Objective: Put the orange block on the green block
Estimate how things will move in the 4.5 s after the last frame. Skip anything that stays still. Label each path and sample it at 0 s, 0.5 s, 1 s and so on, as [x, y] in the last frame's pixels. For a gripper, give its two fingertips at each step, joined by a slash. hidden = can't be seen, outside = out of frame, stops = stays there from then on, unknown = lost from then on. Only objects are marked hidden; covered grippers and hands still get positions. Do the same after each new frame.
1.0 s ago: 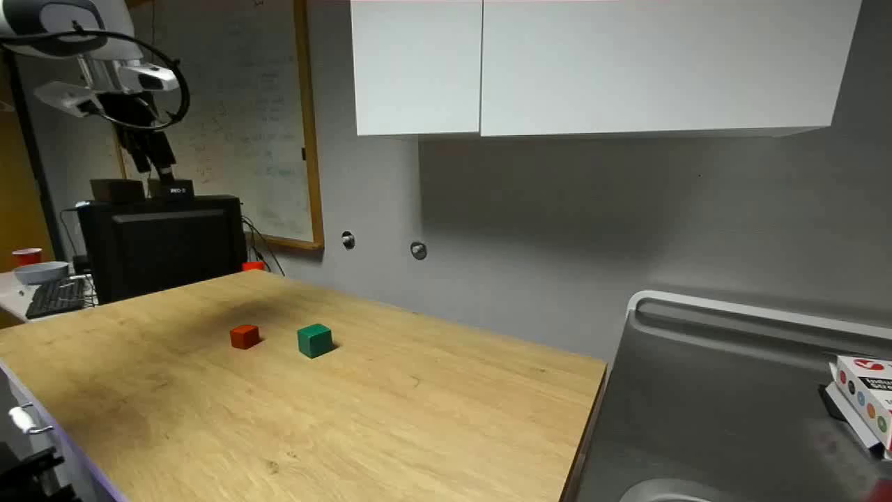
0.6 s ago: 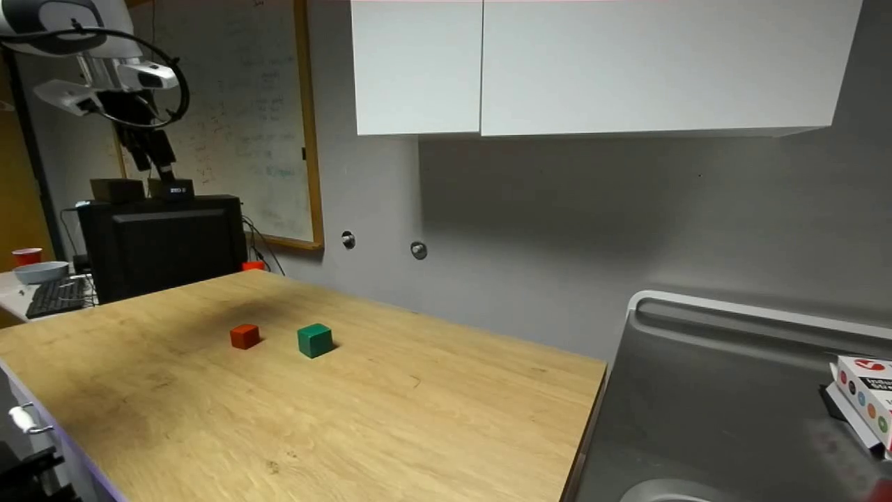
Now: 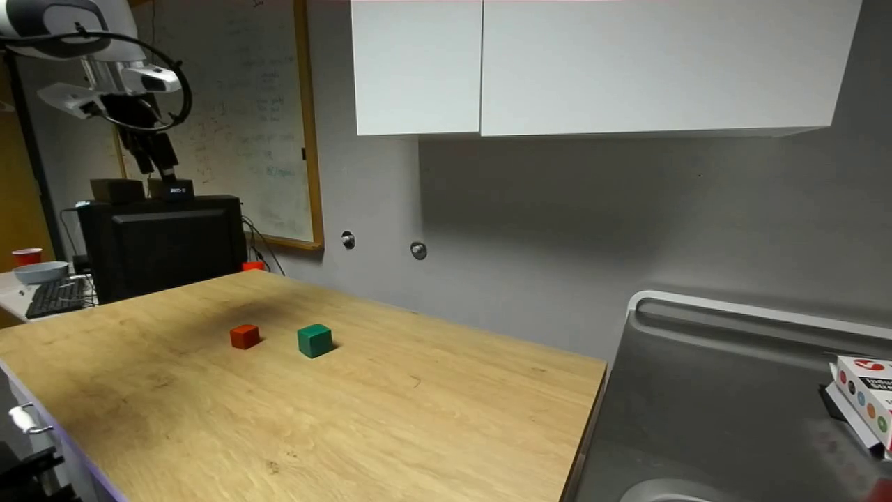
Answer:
orange block: [245, 336] [245, 336] [245, 336] [245, 336] [245, 336] [245, 336] [248, 335] [261, 327] [285, 320] [308, 313]
gripper: [170, 184]/[148, 173] [209, 209]/[192, 196] [230, 263]/[222, 245] [227, 311]/[225, 292] [226, 332]/[228, 312] [233, 342]/[236, 323] [237, 340]/[238, 328] [252, 329]/[252, 317] [285, 309]/[286, 297] [303, 311]/[306, 299]

